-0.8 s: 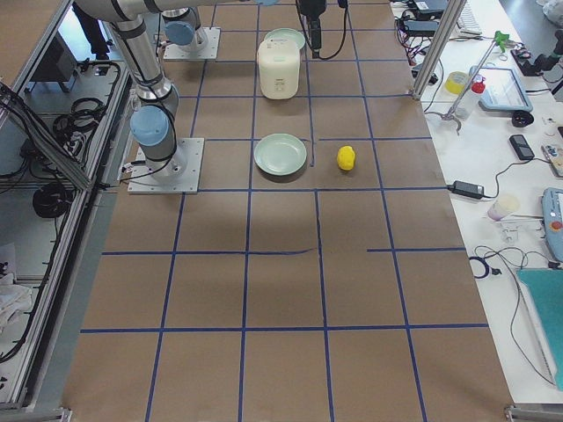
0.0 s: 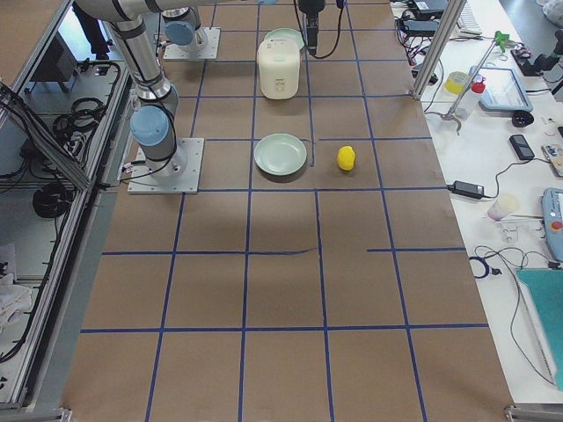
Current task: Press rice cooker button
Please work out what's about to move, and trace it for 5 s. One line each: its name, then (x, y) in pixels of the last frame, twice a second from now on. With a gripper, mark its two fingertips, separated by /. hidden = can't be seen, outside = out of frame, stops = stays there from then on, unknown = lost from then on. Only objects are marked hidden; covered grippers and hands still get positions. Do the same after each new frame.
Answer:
white rice cooker lid: (279, 50) (279, 50) (279, 50) (279, 50) (279, 50) (279, 50) (279, 50) (279, 50) (279, 50) (279, 41) (278, 30)
black robot gripper: (312, 55)/(312, 53) (300, 53)/(300, 52) (290, 53)/(290, 51) (285, 52)/(285, 50) (281, 51)/(281, 49) (279, 54)/(279, 52) (279, 57)/(279, 56) (279, 59)/(279, 57) (279, 60)/(279, 58) (289, 56)/(289, 54) (300, 52)/(300, 50)

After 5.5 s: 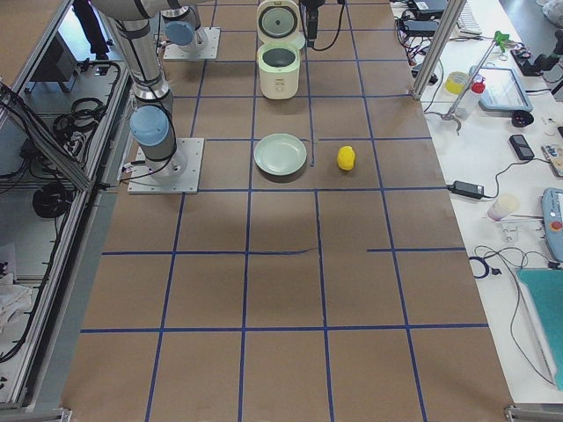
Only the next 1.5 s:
black robot gripper: (311, 47)/(311, 46) (314, 54)/(314, 52) (316, 55)/(316, 53) (320, 57)/(320, 55)

